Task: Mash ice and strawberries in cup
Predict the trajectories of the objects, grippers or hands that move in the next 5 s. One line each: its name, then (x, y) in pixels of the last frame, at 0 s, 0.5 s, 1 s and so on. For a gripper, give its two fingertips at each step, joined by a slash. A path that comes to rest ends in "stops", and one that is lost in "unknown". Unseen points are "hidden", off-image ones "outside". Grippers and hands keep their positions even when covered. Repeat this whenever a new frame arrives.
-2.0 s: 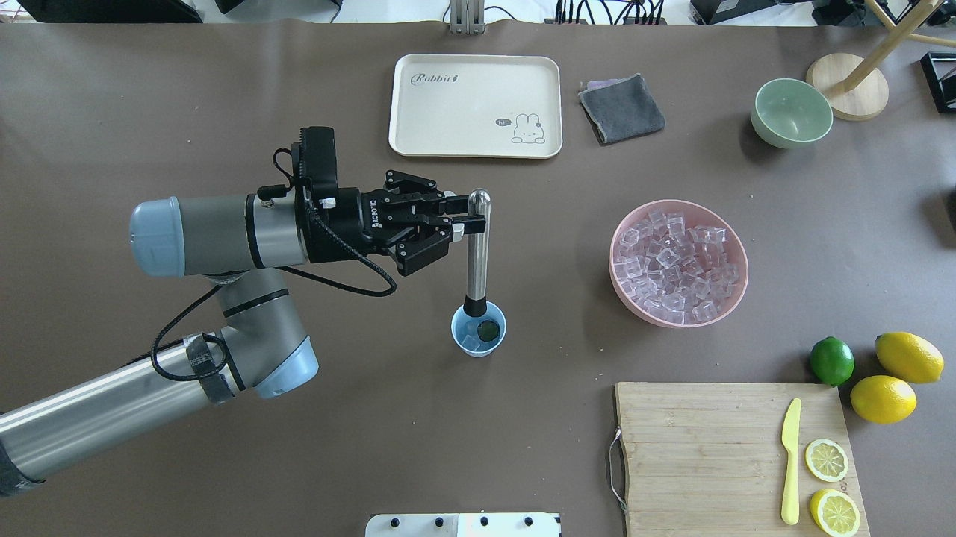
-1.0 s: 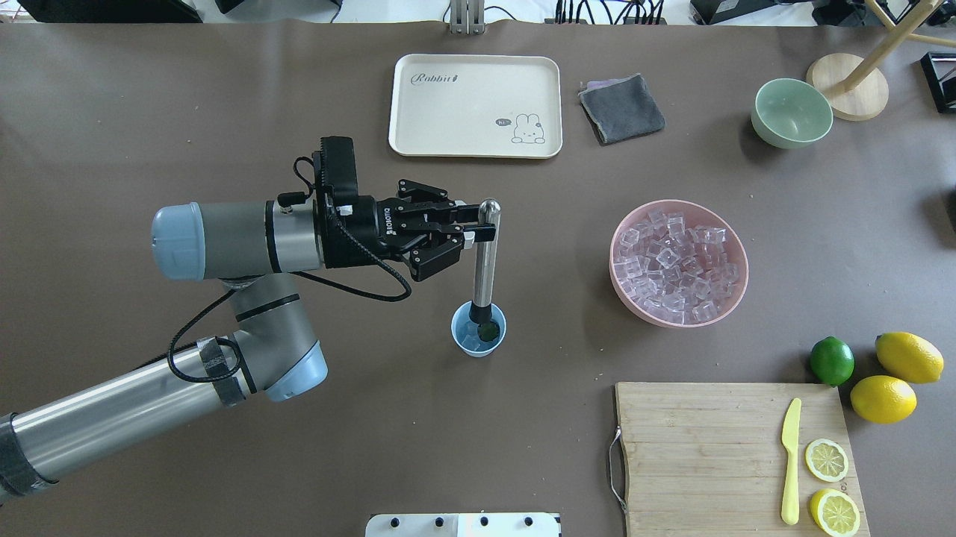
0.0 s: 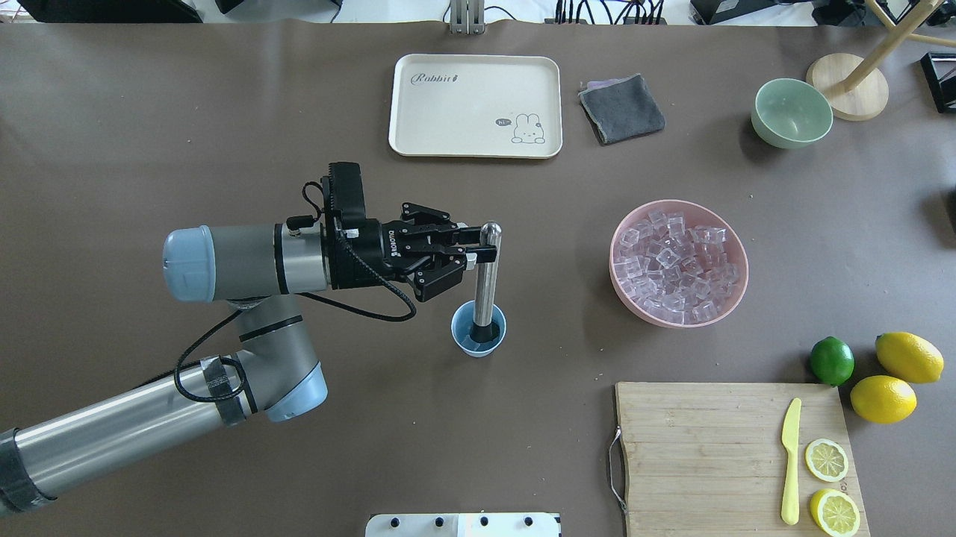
steel muddler with black tip: (485, 282) (485, 282) (488, 273) (485, 256) (478, 260) (477, 265) (481, 270) (480, 256) (373, 211) (255, 161) (115, 130)
robot's left gripper: (490, 236)/(495, 252) (490, 237)/(495, 252) (491, 228)/(496, 243) (487, 204)/(493, 219) (481, 211)/(486, 226) (478, 217)/(484, 231) (485, 232)/(492, 246) (482, 214)/(489, 228) (450, 148)/(457, 160) (310, 85)/(317, 90) (86, 71)/(92, 72)
robot's right gripper: (949, 99)/outside (950, 99)/outside (950, 99)/outside (949, 97)/outside (949, 97)/outside (947, 98)/outside (945, 98)/outside (944, 97)/outside (944, 92)/outside (936, 81)/outside (895, 74)/outside

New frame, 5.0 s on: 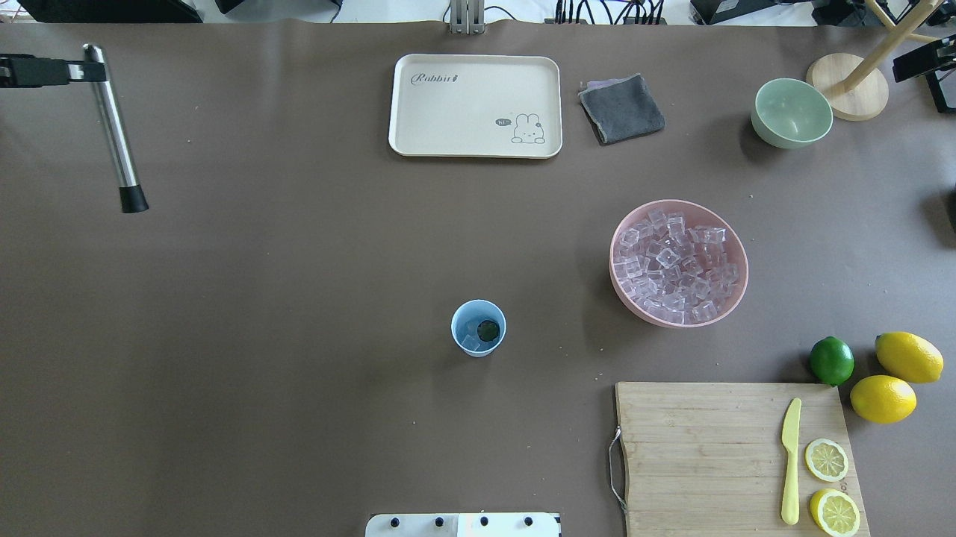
robot's left gripper: (97, 71)/(103, 72) outside outside outside outside outside outside outside outside outside outside
robot's right gripper: (898, 74)/outside (839, 93)/(908, 66) (824, 100)/(891, 73) (829, 95)/(898, 67) (830, 95)/(899, 66) (829, 94)/(899, 65) (832, 93)/(902, 63) (833, 92)/(903, 62) (837, 90)/(909, 59) stops

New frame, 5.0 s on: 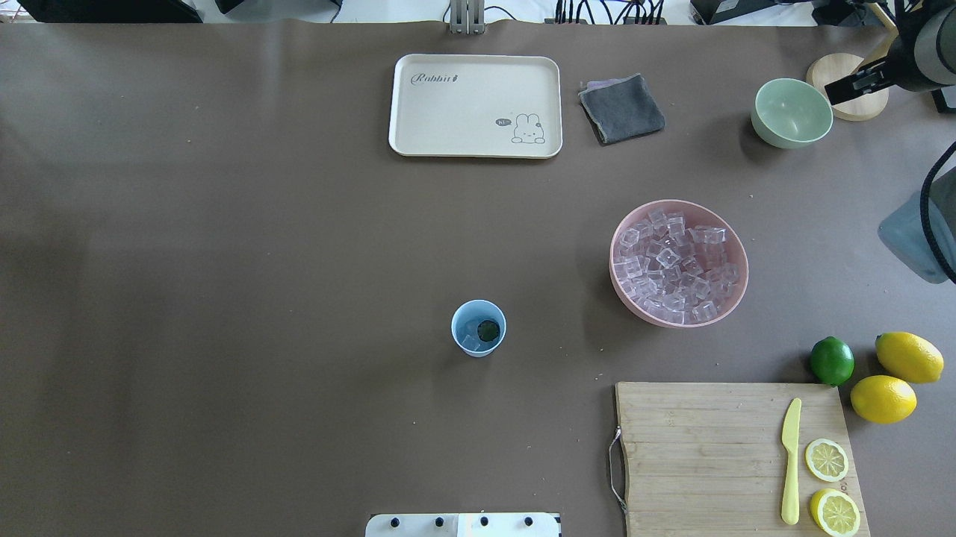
robot's right gripper: (841, 89)/(912, 58) (839, 89)/(911, 59) (858, 98)/(928, 72) outside outside outside outside outside outside outside outside

